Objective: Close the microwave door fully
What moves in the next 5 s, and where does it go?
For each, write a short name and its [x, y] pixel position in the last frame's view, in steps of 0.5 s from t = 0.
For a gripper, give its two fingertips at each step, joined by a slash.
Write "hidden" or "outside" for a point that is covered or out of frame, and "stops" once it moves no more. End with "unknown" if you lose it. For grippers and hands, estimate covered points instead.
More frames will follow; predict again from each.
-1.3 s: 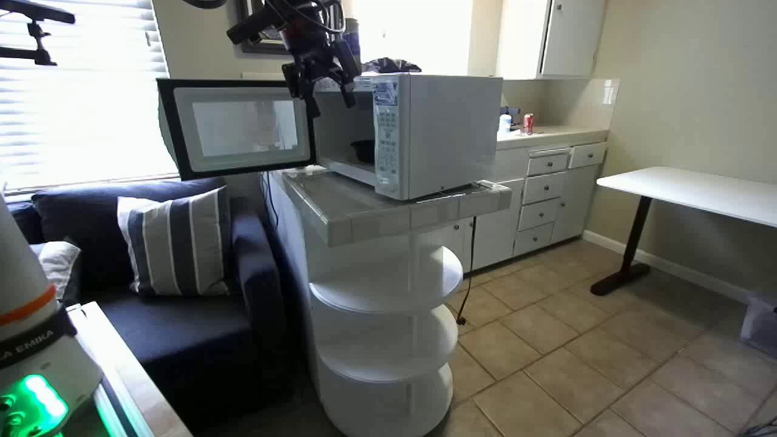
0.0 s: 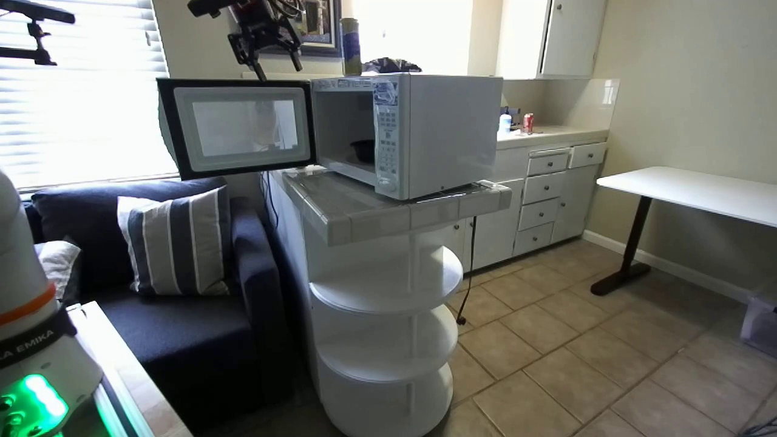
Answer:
gripper: [301, 71]/[267, 82] [258, 49]/[223, 56] [236, 55]/[203, 61] [229, 57]/[207, 61] [211, 69]/[208, 70] [210, 70]/[210, 70] [195, 71]/[195, 71] [187, 79]/[187, 79] [183, 83]/[182, 83] [193, 87]/[193, 87] [209, 86]/[209, 86]

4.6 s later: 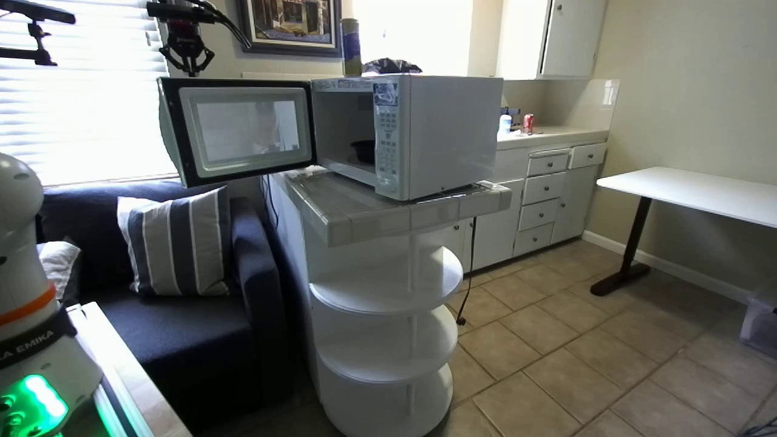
microwave door: [239, 129] [247, 131] [267, 133] [288, 134] [320, 133] [341, 131] [333, 132] [339, 131] stops
gripper: [197, 86]/[197, 86] [214, 88]/[213, 88] [235, 90]/[235, 90] [260, 79]/[259, 79] [306, 105]/[306, 106] [326, 115]/[326, 115] [331, 112]/[331, 112] [357, 112]/[357, 112] [369, 114]/[369, 114] [352, 135]/[352, 135] [332, 111]/[325, 113]

